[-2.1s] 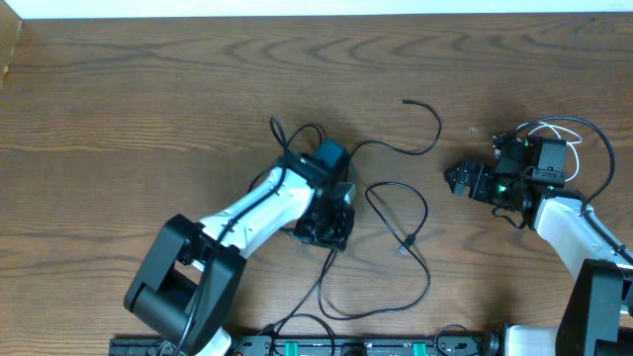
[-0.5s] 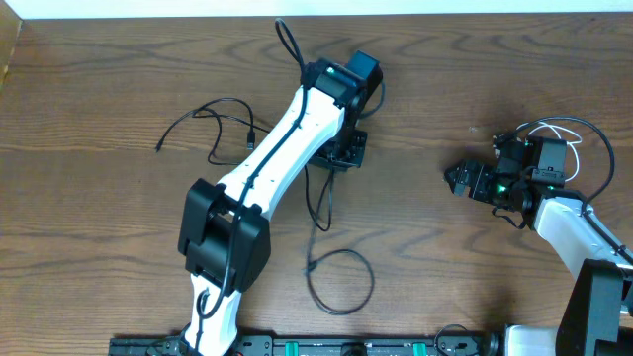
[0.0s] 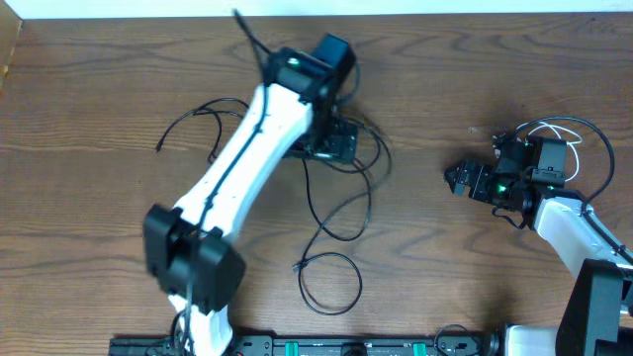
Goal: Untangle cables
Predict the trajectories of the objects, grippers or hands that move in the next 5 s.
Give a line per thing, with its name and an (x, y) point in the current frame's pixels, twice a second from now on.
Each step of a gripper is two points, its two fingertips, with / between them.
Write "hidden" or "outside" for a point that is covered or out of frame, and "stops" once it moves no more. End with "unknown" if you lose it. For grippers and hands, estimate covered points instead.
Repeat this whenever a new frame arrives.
robot's left gripper: (293, 153)/(343, 160) (220, 130)/(274, 121) (214, 130)/(268, 120) stops
robot's right gripper: (447, 172)/(483, 184) (447, 172)/(483, 184) (447, 172)/(483, 184) (447, 172)/(484, 184) (447, 172)/(483, 184) (443, 183)/(479, 197) (440, 188)/(470, 211) stops

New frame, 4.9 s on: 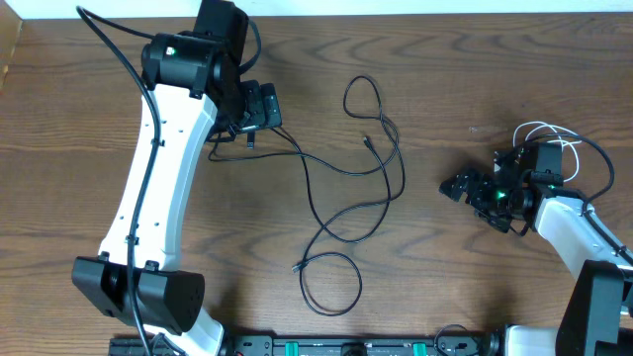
long black cable: (312, 188) (312, 188) (312, 188) (312, 188) (312, 188) (312, 188) (312, 188) (312, 188) (312, 188) (312, 186) (308, 169)
robot's left gripper: (214, 130)/(268, 120) (214, 130)/(268, 120) (214, 130)/(268, 120) (214, 130)/(268, 120) (212, 130)/(266, 120) (212, 131)/(266, 121) (244, 169)/(295, 162) (252, 174)/(302, 168) stops
robot's right gripper: (443, 186)/(474, 209) (443, 186)/(474, 209) (425, 188)/(451, 201) (405, 194)/(423, 193) (358, 217)/(374, 203) (342, 222)/(362, 205) (350, 211)/(363, 207) (343, 213)/(359, 219) (351, 198)/(362, 207) (346, 198)/(357, 209) (337, 192)/(337, 192)

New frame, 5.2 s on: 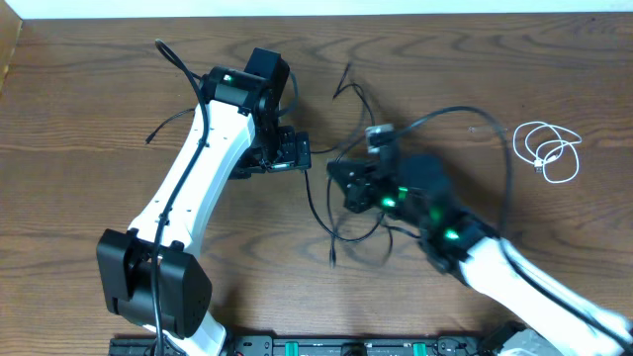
long black cable: (305, 158) (321, 140) (335, 145) (348, 150) (348, 150) (348, 150) (348, 150) (348, 150) (343, 150) (337, 151) (336, 152)
robot's left gripper: (252, 174)/(302, 168) (252, 174)/(302, 168) (252, 174)/(302, 168) (252, 174)/(302, 168) (260, 155)/(309, 148) (272, 158)/(317, 146) (313, 151)/(353, 133) (362, 151)/(386, 134) (378, 140)/(396, 117) (394, 153)/(407, 124) (399, 156)/(412, 129)
robot's right gripper: (331, 165)/(331, 165) (395, 144)/(395, 144) (436, 148)/(436, 148) (433, 151)/(433, 151) (432, 152)/(432, 152) (431, 153)/(431, 153) (431, 153)/(431, 153) (428, 154)/(428, 154) (417, 147)/(417, 147) stops

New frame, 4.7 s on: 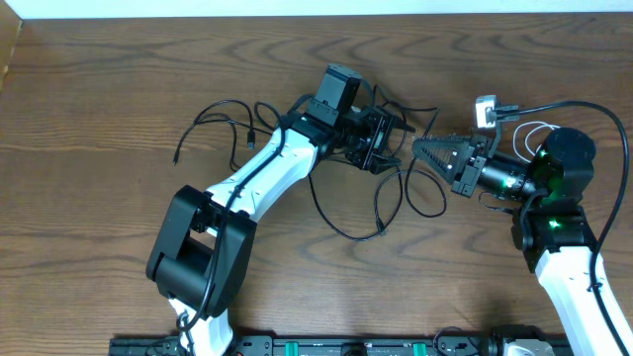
long black cable: (336, 152) (336, 152) (336, 152) (336, 153) (335, 153) (342, 151) (360, 147) (358, 157) (349, 167) (336, 177) (318, 186)
robot's left gripper: (402, 159)/(414, 130) (392, 149)/(409, 127) (396, 139)/(415, 135) (410, 138)/(411, 138) (388, 136)/(390, 136) (353, 118)/(354, 118) (297, 104)/(299, 104) (206, 123)/(207, 122) (154, 150)/(155, 148) (170, 164)/(171, 163) (231, 157)/(233, 156)
robot's right gripper: (415, 145)/(415, 145) (414, 146)/(414, 146) (414, 146)/(414, 146) (414, 146)/(414, 146) (423, 144)/(423, 144) (450, 144)/(450, 144) (501, 162)/(501, 162) (519, 167)/(519, 167) (535, 174)/(535, 174) (507, 171)/(508, 172) (458, 182)/(463, 186)

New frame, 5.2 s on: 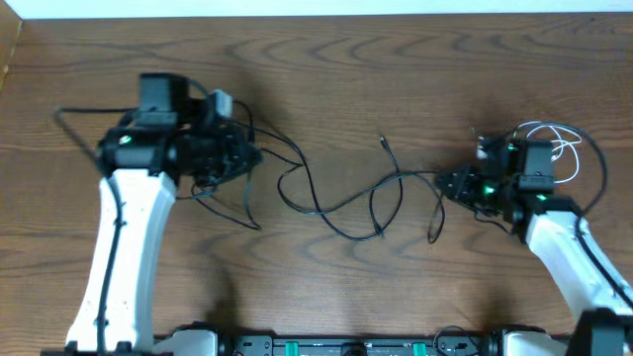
long black cable: (312, 190) (328, 198) (334, 203) (333, 204) (331, 204) (330, 200) (331, 196) (334, 193) (332, 177) (334, 163) (341, 153)
robot's left gripper: (258, 157)/(259, 157) (297, 167)/(299, 167) (303, 168)/(305, 168) (303, 167)/(305, 167) (301, 166)/(303, 165) (293, 154)/(295, 154) (287, 146)/(289, 146) (288, 150)/(289, 150) (288, 150)/(289, 150) (312, 150)/(314, 150) (346, 137)/(347, 137)
robot's right gripper: (435, 179)/(441, 183) (421, 185)/(436, 189) (424, 198)/(444, 202) (397, 214)/(412, 213) (395, 209)/(407, 210) (402, 198)/(411, 201) (408, 195)/(420, 201) (410, 188)/(410, 188) (414, 158)/(414, 158) (402, 145)/(402, 145) (390, 144)/(390, 144)

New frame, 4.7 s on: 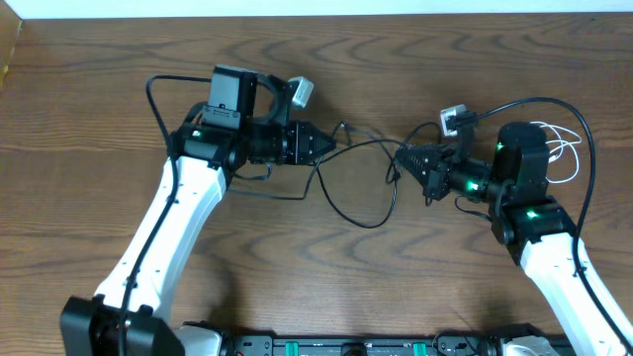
long black cable: (336, 158) (344, 150) (334, 164) (334, 169) (333, 172) (334, 166) (336, 160) (354, 153) stops
robot's left gripper: (334, 142)/(336, 142) (352, 141)/(353, 141) (352, 136)/(353, 136) (355, 137)/(356, 136) (357, 137)/(358, 136) (363, 138)/(364, 137) (321, 129)/(334, 112) (282, 194)/(299, 176) (272, 207)/(288, 189) (268, 200)/(282, 181) (272, 193)/(285, 173)
robot's right gripper: (396, 155)/(396, 155) (385, 125)/(385, 125) (357, 159)/(357, 159) (350, 161)/(351, 158) (345, 164)/(346, 160) (346, 161)/(346, 161) (363, 150)/(363, 150) (377, 140)/(377, 140) (377, 142)/(377, 142) (376, 145)/(376, 145) (376, 147)/(376, 147)

